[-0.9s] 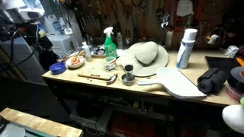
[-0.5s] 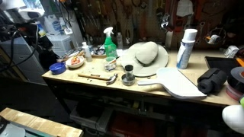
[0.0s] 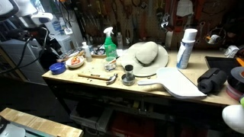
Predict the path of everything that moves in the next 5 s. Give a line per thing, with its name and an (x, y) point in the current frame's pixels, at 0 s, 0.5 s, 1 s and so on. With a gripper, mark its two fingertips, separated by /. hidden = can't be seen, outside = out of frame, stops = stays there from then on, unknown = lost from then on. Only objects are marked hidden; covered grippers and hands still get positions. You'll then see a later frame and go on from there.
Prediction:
gripper: (61, 54)/(52, 52) (69, 54)/(60, 53) (69, 54)/(60, 52) (76, 56)/(70, 53) (86, 60)/(83, 54) (94, 56)/(94, 49) (109, 56)/(111, 49) (113, 54)/(115, 50) (116, 58)/(117, 54) (118, 59)/(119, 55) (119, 59)/(120, 57)

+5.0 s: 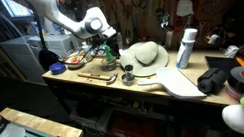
orange and white pen: (111, 62) (111, 62) (112, 61) (113, 56) (98, 50) (78, 49) (70, 49) (61, 48) (56, 56) (58, 61) (60, 63)
gripper: (119, 59)/(120, 57) (119, 60)/(120, 57) (120, 59)/(120, 59) (120, 54)/(120, 54) (110, 46)/(110, 45) (84, 43)/(83, 42) (78, 45)/(78, 44) (69, 45)/(69, 45) (64, 51)/(63, 51) (68, 56)/(67, 56) (68, 58)/(66, 58)

